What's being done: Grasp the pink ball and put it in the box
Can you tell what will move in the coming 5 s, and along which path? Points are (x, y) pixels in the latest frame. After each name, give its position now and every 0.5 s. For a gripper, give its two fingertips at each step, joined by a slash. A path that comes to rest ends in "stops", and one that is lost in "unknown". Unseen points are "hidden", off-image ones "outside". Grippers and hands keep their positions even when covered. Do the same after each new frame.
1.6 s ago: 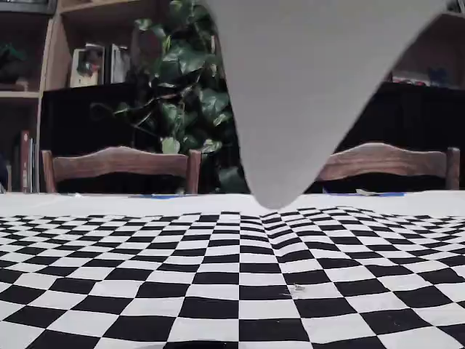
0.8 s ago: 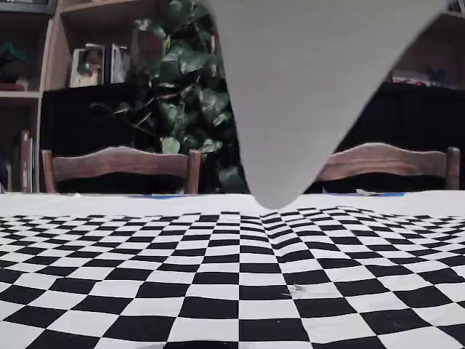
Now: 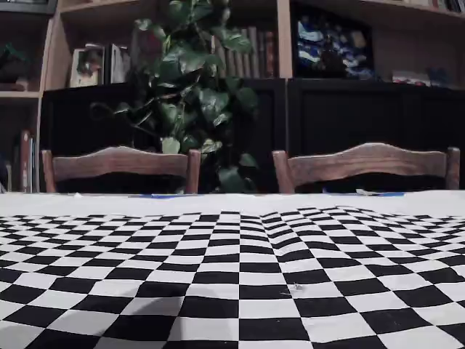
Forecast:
pink ball: hidden hidden hidden hidden hidden hidden (453, 225) (399, 227) (319, 229) (276, 230) (263, 230)

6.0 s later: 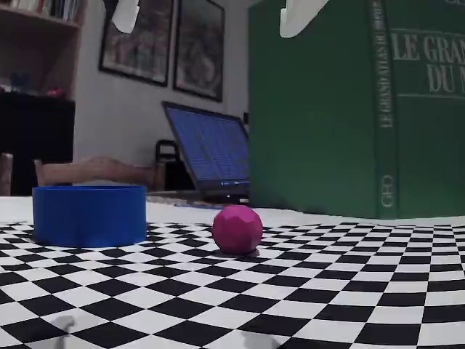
pink ball: (238, 230) (232, 230) (229, 229) (225, 229) (223, 229) stops
gripper: (125, 31)/(286, 36) (130, 40)/(285, 44) (139, 58)/(282, 63) (148, 75)/(279, 81) (155, 98)/(276, 104) (161, 129)/(275, 135) (166, 160)/(274, 166) (170, 177)/(273, 183) (174, 191)/(272, 197) (177, 204)/(271, 211) (179, 211)/(270, 217)

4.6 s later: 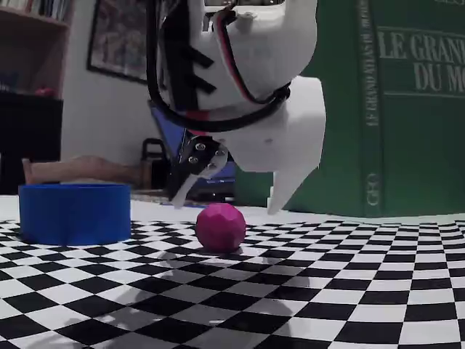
pink ball: (220, 228) (220, 228) (221, 228) (226, 228) (232, 228) (233, 228) (228, 228) (224, 228) (233, 228) (242, 227) (246, 218)
gripper: (178, 207)/(271, 214) (180, 212)/(270, 218) (181, 217)/(270, 223) (181, 222)/(270, 228) (181, 227)/(270, 233) (181, 233)/(270, 239) (182, 239)/(270, 244) (182, 244)/(270, 248) (197, 245)/(271, 248) (211, 247)/(271, 248) (217, 239)/(271, 239)

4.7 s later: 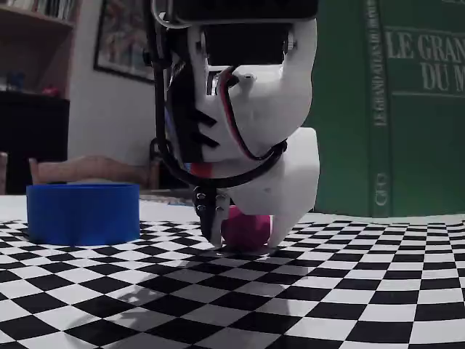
pink ball: (246, 227) (246, 212) (246, 189) (246, 164) (245, 142) (245, 125) (245, 125) (245, 126) (245, 123) (244, 117) (244, 112)
gripper: (217, 248)/(271, 248) (216, 233)/(271, 233) (216, 210)/(271, 211) (215, 187)/(271, 188) (215, 167)/(271, 167) (214, 151)/(272, 151) (214, 151)/(272, 151) (214, 151)/(272, 151) (214, 146)/(271, 147) (215, 139)/(269, 140) (216, 132)/(268, 133)

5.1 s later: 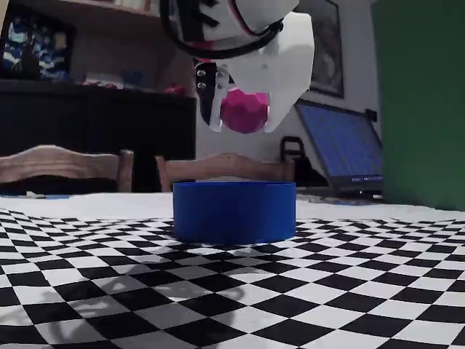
pink ball: (244, 111) (244, 124) (244, 133) (244, 145) (245, 157) (244, 155) hidden hidden hidden hidden hidden
gripper: (217, 131)/(267, 132) (217, 142)/(267, 143) (218, 150)/(266, 152) (218, 161)/(265, 163) (219, 173)/(265, 175) (219, 170)/(264, 172) (212, 168)/(264, 170) (200, 174)/(264, 176) (188, 180)/(264, 183) (213, 121)/(264, 126) (247, 46)/(263, 54)

